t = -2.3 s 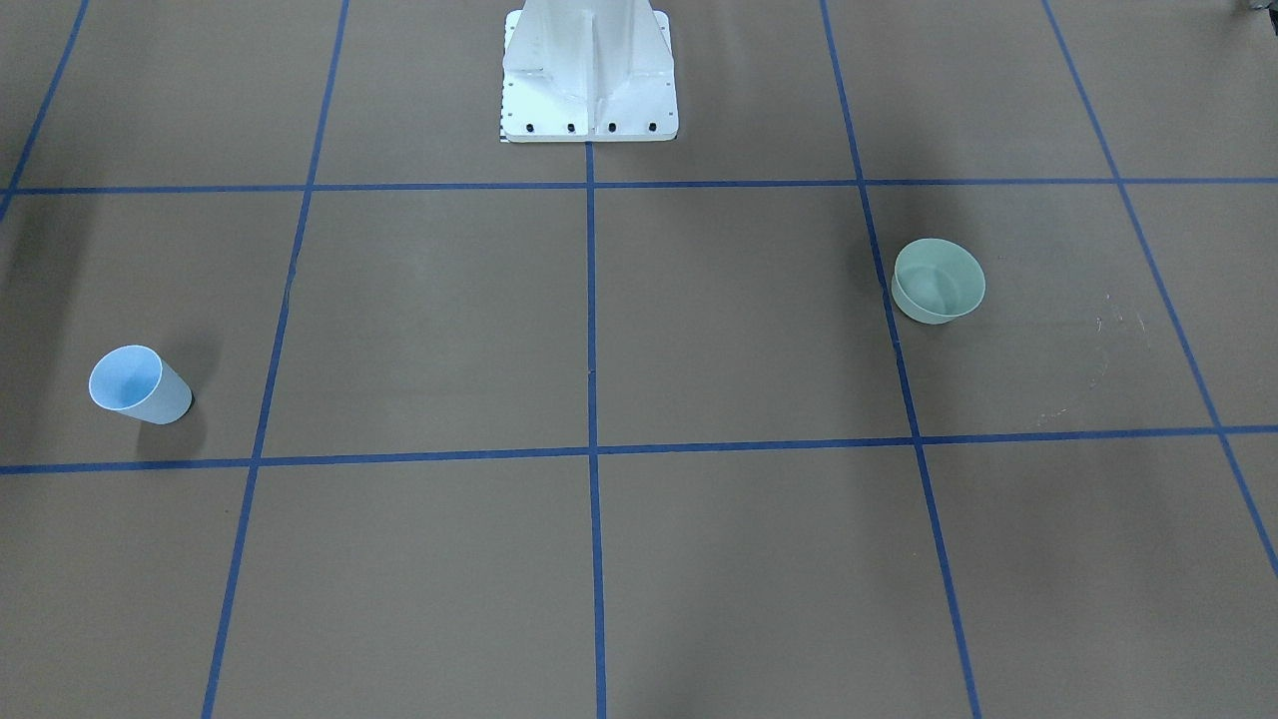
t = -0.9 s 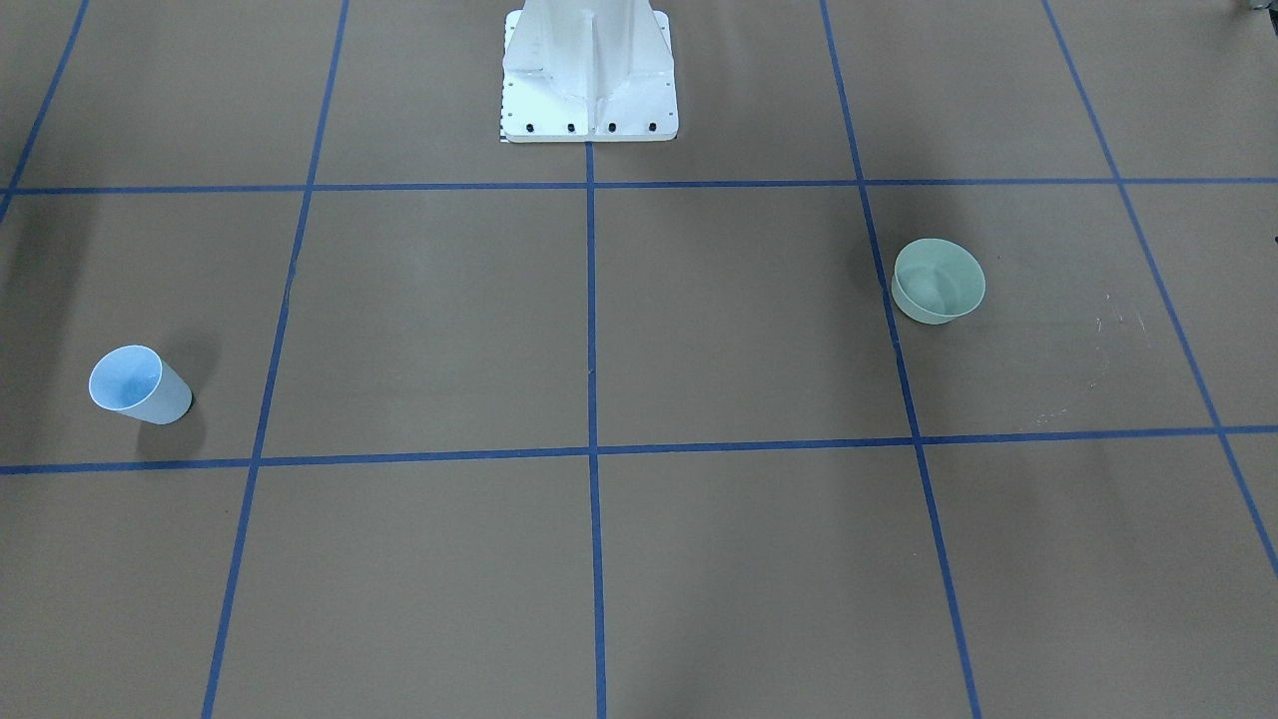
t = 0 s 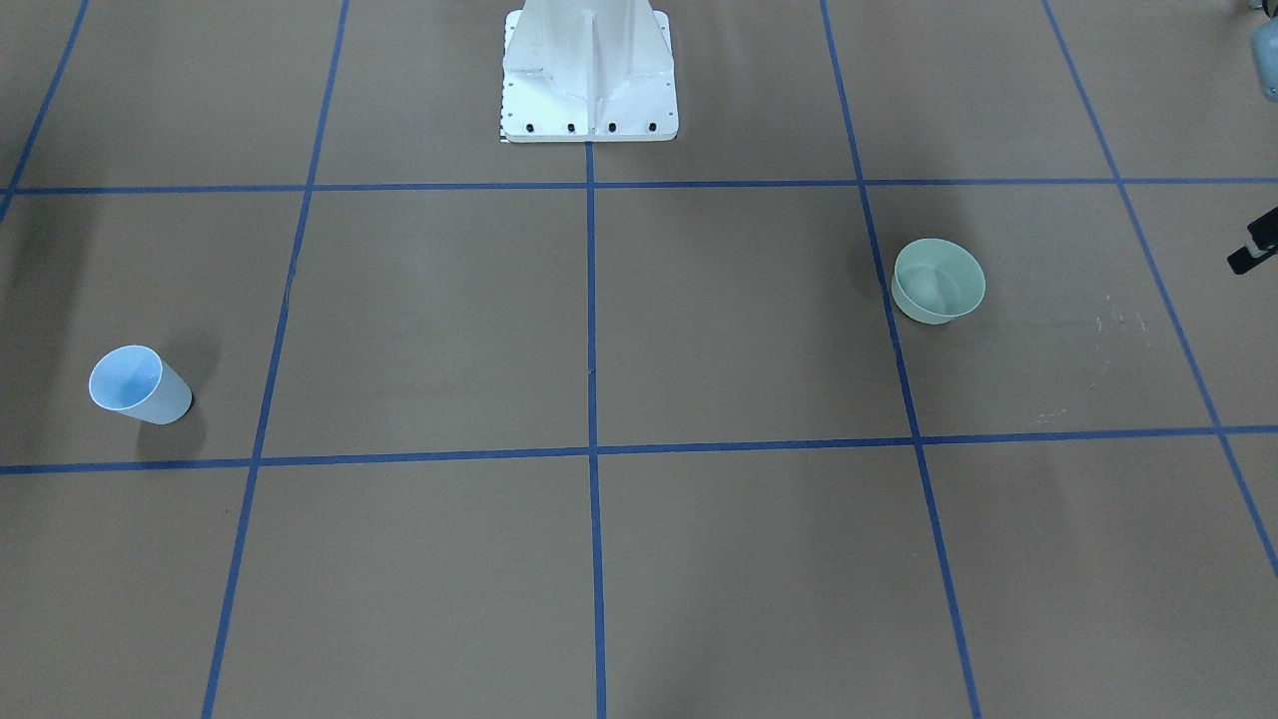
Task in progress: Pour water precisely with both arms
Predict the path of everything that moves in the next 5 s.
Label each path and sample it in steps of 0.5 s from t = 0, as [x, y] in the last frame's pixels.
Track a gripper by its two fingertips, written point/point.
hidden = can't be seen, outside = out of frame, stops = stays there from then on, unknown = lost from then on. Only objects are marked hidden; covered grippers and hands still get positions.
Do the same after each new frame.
pale green bowl: [939, 282] [939, 282] [939, 282] [939, 282] [939, 282] [932, 277] [926, 272] [888, 279] [753, 327] [618, 374] [589, 380]
robot's left gripper: outside/[1218, 270] [1141, 272]/[1083, 277] [1055, 260]/[997, 261] [1014, 255]/[957, 255] [1001, 282]/[945, 284] [983, 293]/[955, 294] [956, 277]/[954, 277] [906, 268]/[904, 269] [721, 289]/[719, 290] [636, 365]/[635, 366] [623, 363]/[621, 363]

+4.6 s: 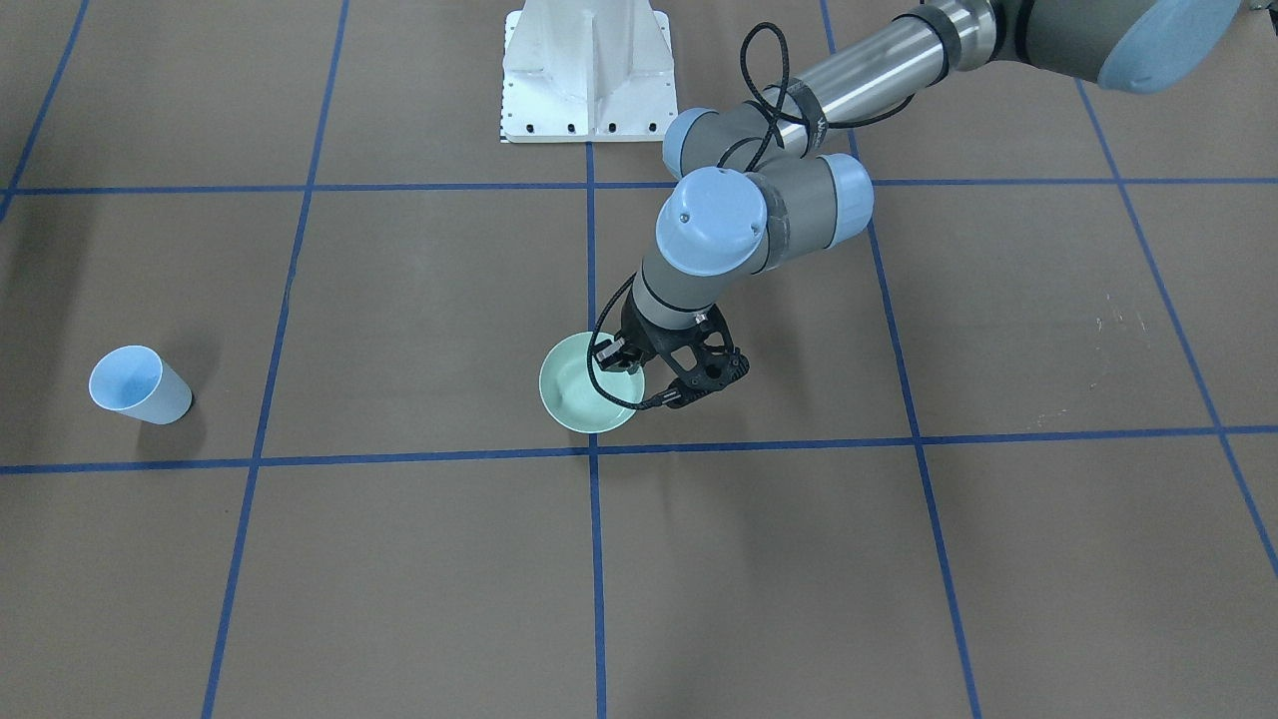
robot's left gripper: [633, 368]/[631, 368] [624, 363]/[621, 364] [670, 359]/[624, 378] [811, 349]/[751, 381] [896, 341]/[837, 369] [909, 339]/[852, 368] stops
robot's right gripper: outside outside outside outside outside [103, 239]/[21, 217] [168, 265]/[92, 241] [180, 308]/[108, 289] [181, 337]/[106, 323] [192, 350]/[118, 344] [191, 353]/[115, 348]

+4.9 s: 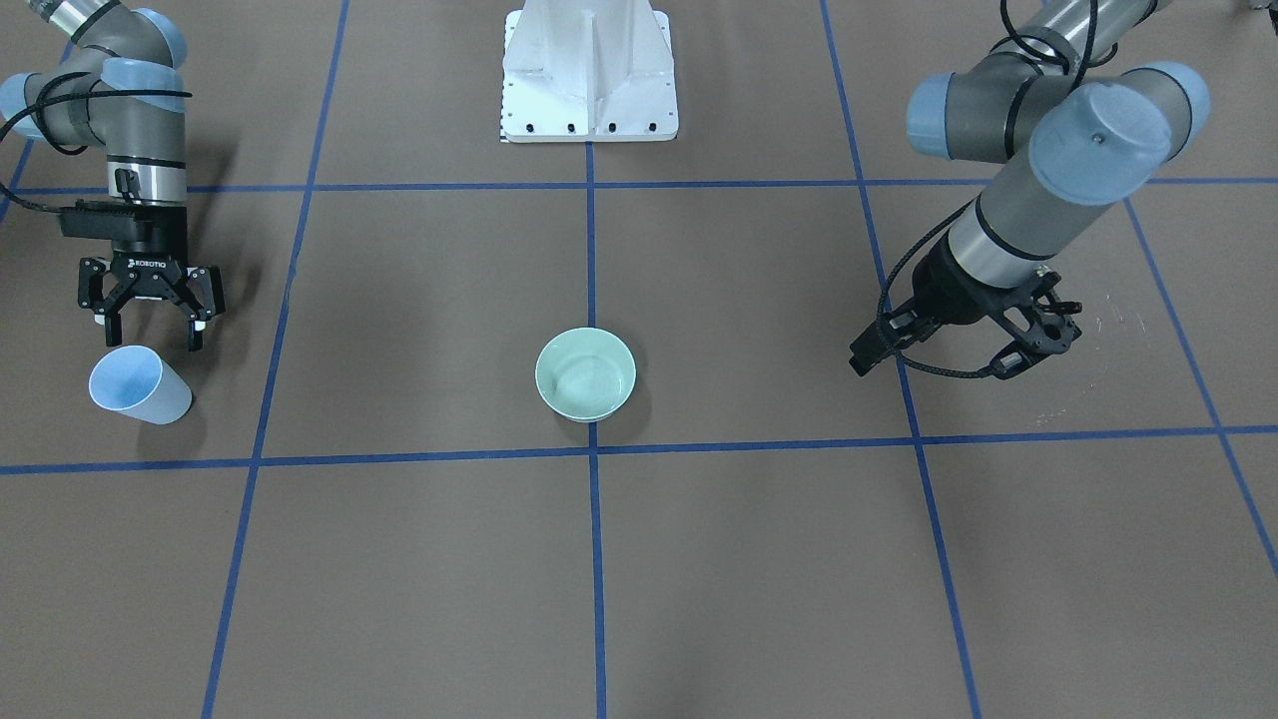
light blue cup: [140, 385] [140, 385] [140, 385] [140, 385] [136, 387] [156, 401] [177, 416] [224, 415] [350, 362] [476, 310] [516, 311]
robot's left gripper: [914, 339]/[858, 369] [914, 339]/[858, 369] [914, 339]/[858, 369] [914, 339]/[858, 369] [914, 338]/[858, 368] [913, 336]/[857, 366] [911, 333]/[855, 362] [912, 325]/[854, 352] [942, 316]/[882, 337] [995, 324]/[930, 338] [1070, 328]/[1000, 335]
robot's right gripper: [192, 351]/[116, 346] [186, 364]/[108, 359] [182, 381]/[103, 374] [182, 396]/[102, 388] [179, 409]/[103, 400] [165, 423]/[103, 417] [183, 444]/[111, 450] [299, 417]/[227, 442] [482, 317]/[430, 355] [535, 297]/[492, 337] [544, 304]/[504, 343]

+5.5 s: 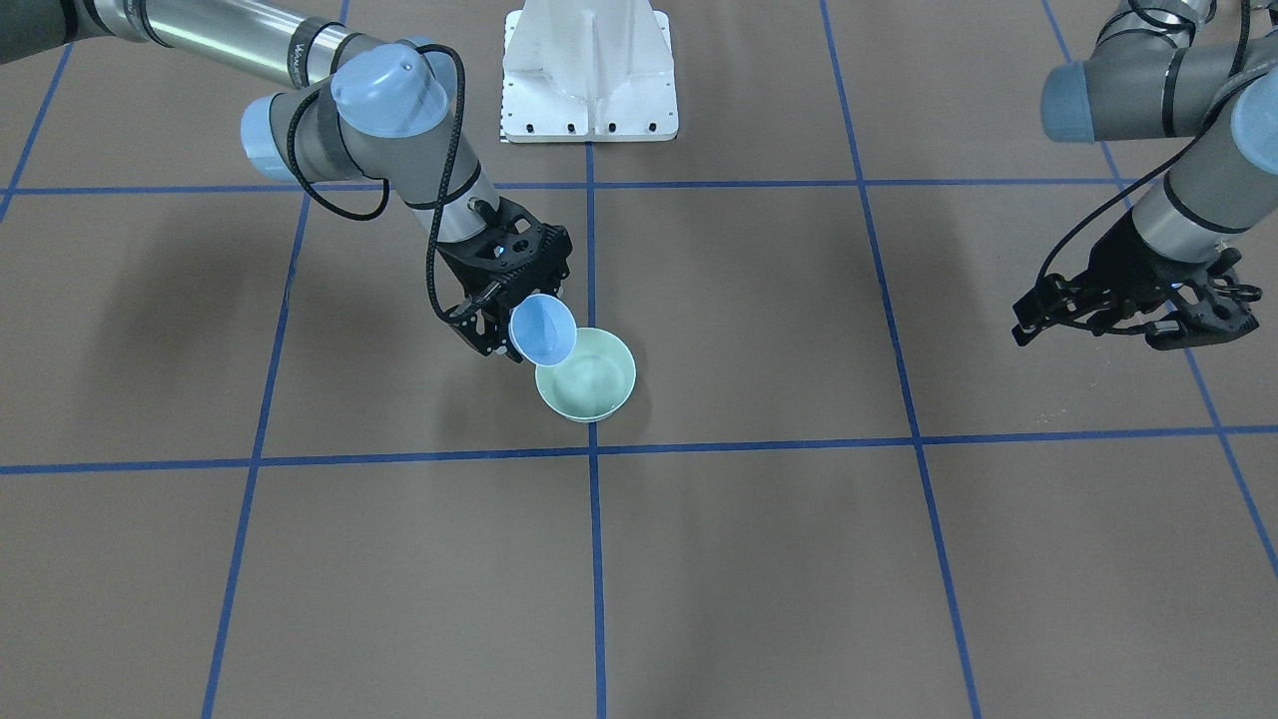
light blue cup: [537, 328] [545, 324] [552, 320] [548, 320] [546, 317] [547, 311] [549, 305] [542, 301] [527, 300] [352, 301] [157, 302]
robot's left gripper: [1087, 331]/[1017, 339] [1096, 334]/[1026, 343] [1101, 338]/[1032, 348] [1116, 342]/[1048, 353] stops
robot's right gripper: [557, 318]/[518, 357] [554, 311]/[516, 349] [558, 298]/[521, 336] [558, 304]/[521, 341] [551, 297]/[513, 332] [557, 293]/[519, 327] [559, 290]/[521, 323] [586, 307]/[546, 340] [563, 299]/[512, 332] [350, 301]/[278, 312] [194, 336]/[130, 320]

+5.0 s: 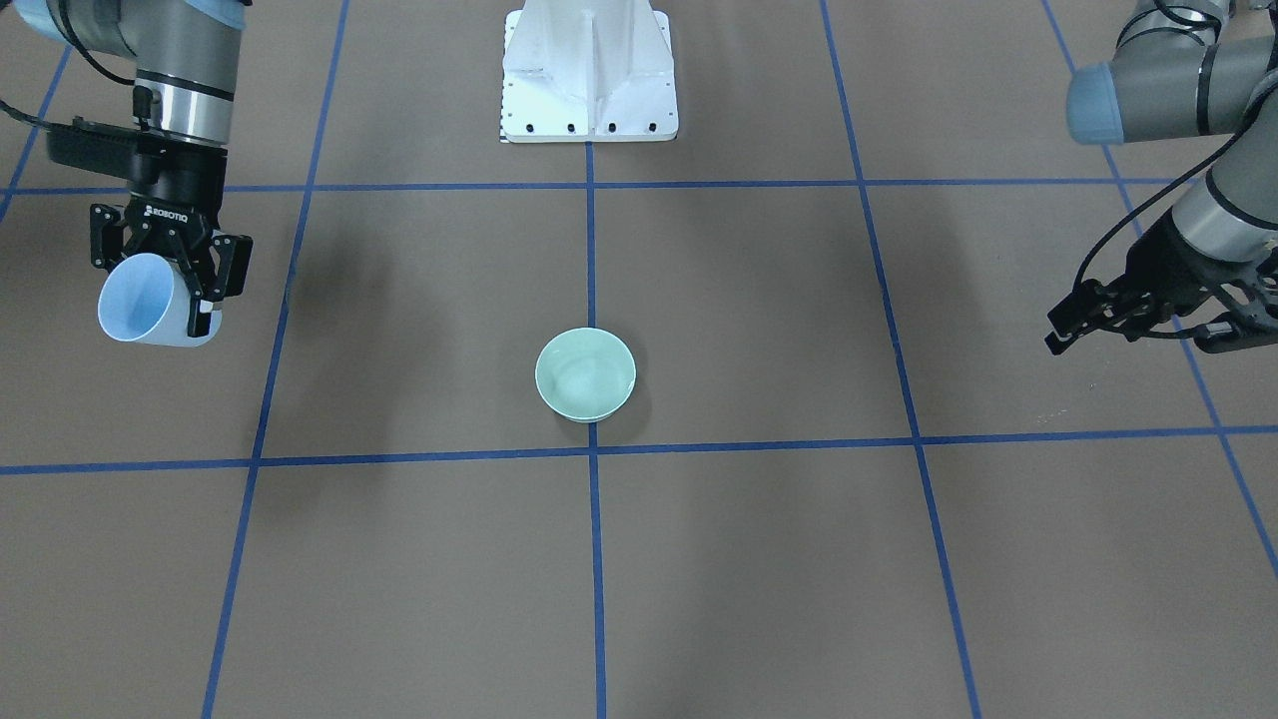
robot's left gripper: [1124, 339]/[1054, 350] [1124, 335]/[1053, 346] [1123, 335]/[1052, 346] [1122, 335]/[1051, 346] [1121, 335]/[1051, 345] [1120, 335]/[1050, 345] [1120, 335]/[1050, 346] [1119, 335]/[1049, 346] [1119, 334]/[1049, 345] [1115, 336]/[1044, 346] [981, 334]/[913, 346]
robot's right gripper: [195, 336]/[131, 320] [206, 317]/[148, 301] [185, 321]/[129, 304] [174, 328]/[119, 310] [172, 330]/[117, 312] [174, 331]/[112, 310] [183, 328]/[110, 304] [167, 321]/[93, 297] [154, 300]/[74, 283] [151, 284]/[64, 269] [68, 299]/outside

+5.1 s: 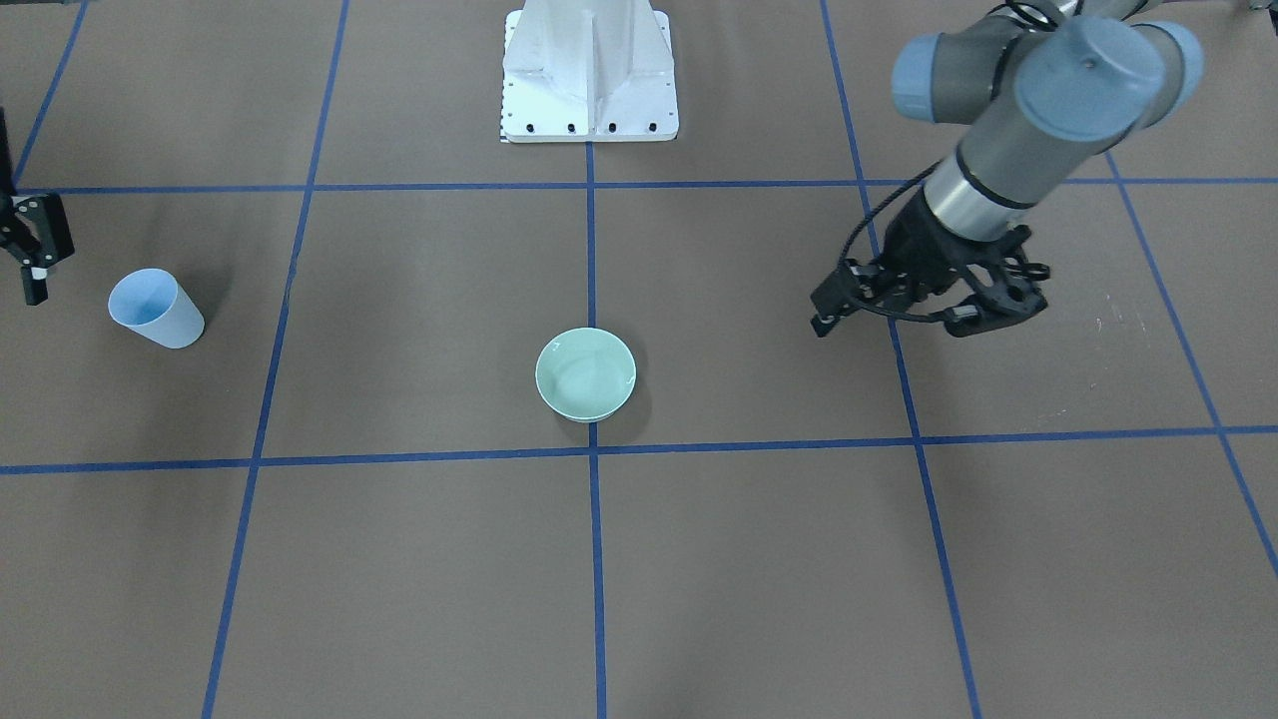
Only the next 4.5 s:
pale green bowl: [585, 373] [585, 373] [585, 373] [585, 373] [585, 373] [664, 352] [747, 329] [830, 306] [963, 295] [1050, 288]
robot's left gripper: [916, 324]/[850, 337] [747, 295]/[677, 311] [664, 317]/[596, 334] [656, 351]/[590, 367] [645, 367]/[604, 377] [624, 374]/[622, 374] [653, 356]/[652, 356] [838, 311]/[836, 311] [1041, 286]/[1039, 286] [1102, 311]/[1101, 311]
robot's right gripper: [37, 302]/outside outside outside outside outside outside outside stops

